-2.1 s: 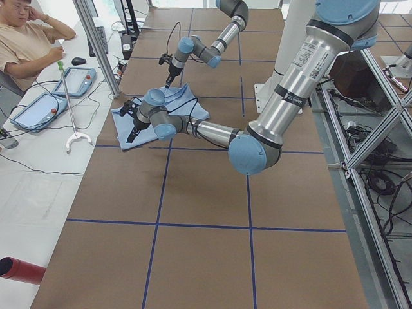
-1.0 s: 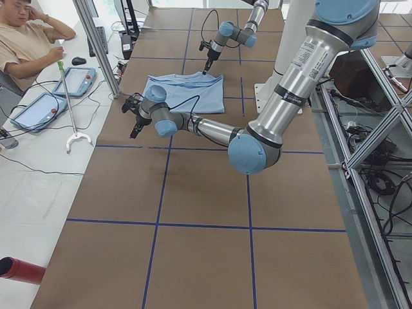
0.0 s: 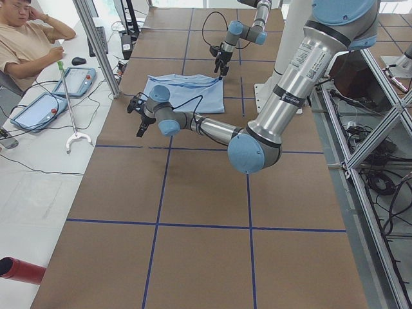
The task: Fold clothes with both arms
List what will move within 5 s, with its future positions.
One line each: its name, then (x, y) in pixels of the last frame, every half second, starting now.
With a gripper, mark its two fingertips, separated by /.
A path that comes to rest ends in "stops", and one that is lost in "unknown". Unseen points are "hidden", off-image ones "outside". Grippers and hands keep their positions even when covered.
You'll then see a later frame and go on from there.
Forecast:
robot's left gripper: (139, 136)/(147, 123) (141, 136)/(147, 123) (141, 136)/(148, 123) (141, 136)/(148, 123) (142, 136)/(149, 123) (143, 137)/(149, 124) (151, 130)/(156, 116) (190, 114)/(191, 99) (222, 108)/(220, 94) (228, 109)/(225, 99) (228, 110)/(225, 100)
robot's right gripper: (220, 80)/(215, 73) (220, 81)/(218, 78) (218, 79)/(218, 79) (216, 75)/(216, 75) (222, 71)/(222, 71) (226, 74)/(225, 73) (224, 72)/(222, 66) (221, 67)/(223, 64) (214, 63)/(217, 62) stops

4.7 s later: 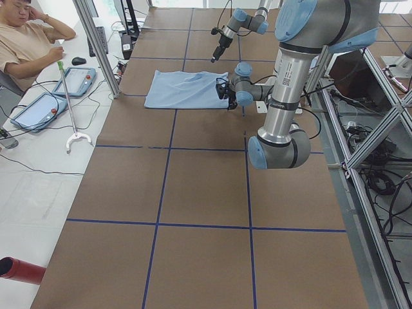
robot's right gripper: (212, 63)/(216, 61) (212, 63)/(216, 61) (212, 63)/(216, 61) (212, 63)/(216, 61) (212, 63)/(216, 61) (212, 63)/(216, 61) (212, 64)/(216, 62) (212, 64)/(216, 62) (212, 68)/(218, 66) (219, 76)/(225, 73) (223, 81)/(229, 77)

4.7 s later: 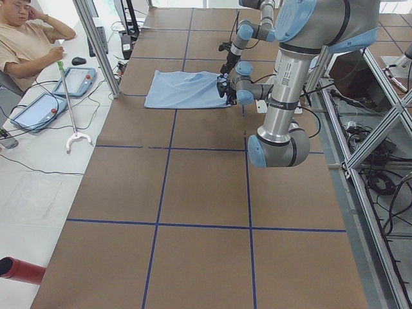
light blue shirt: (189, 90) (189, 90) (189, 90) (189, 90) (189, 90) (189, 90) (192, 90) (198, 90) (205, 90) (207, 91) (204, 93)
robot's left gripper: (227, 103)/(227, 103) (227, 103)/(227, 103) (227, 103)/(227, 103) (227, 103)/(227, 103) (227, 103)/(227, 103) (228, 103)/(228, 103) (228, 102)/(228, 102) (233, 87)/(232, 87) (241, 75)/(241, 75) (229, 79)/(228, 79) (209, 86)/(209, 86)
robot's right gripper: (222, 79)/(227, 75) (223, 81)/(229, 77) (220, 82)/(226, 79) (219, 82)/(224, 79) (219, 83)/(224, 79) (219, 82)/(222, 81) (220, 81)/(220, 81) (221, 71)/(222, 71) (234, 56)/(234, 56) (223, 62)/(223, 62) (205, 69)/(206, 68)

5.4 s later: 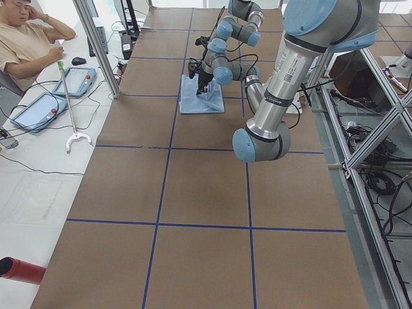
robot's left gripper: (198, 94)/(198, 94) (189, 104)/(189, 104) (188, 106)/(188, 106) (186, 106)/(186, 97) (185, 106)/(186, 94) (185, 105)/(186, 92) (185, 105)/(186, 92) (187, 106)/(187, 94) (194, 111)/(194, 100) (189, 114)/(188, 103) (168, 120)/(168, 110)
robot's right gripper: (198, 74)/(199, 73) (192, 80)/(193, 79) (190, 80)/(191, 79) (191, 81)/(195, 76) (201, 88)/(202, 79) (197, 88)/(197, 77) (183, 81)/(184, 70) (164, 72)/(167, 63) (162, 70)/(165, 61) stops

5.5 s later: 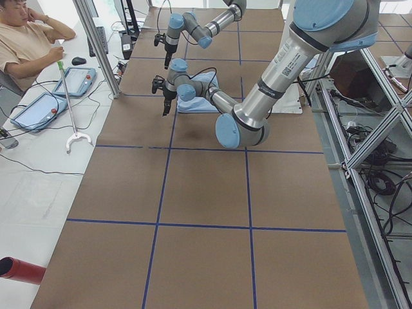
robot's left gripper: (165, 115)/(166, 104) (174, 107)/(178, 96) (173, 126)/(182, 114) (181, 165)/(189, 148) (193, 205)/(200, 185) (198, 216)/(204, 195) (199, 222)/(204, 200) (207, 223)/(212, 200) (206, 222)/(212, 200) (208, 218)/(214, 196) (208, 217)/(214, 195)
robot's right gripper: (167, 69)/(169, 61) (172, 45)/(173, 37) (187, 17)/(186, 11) (209, 10)/(209, 4) (221, 9)/(222, 3) stops

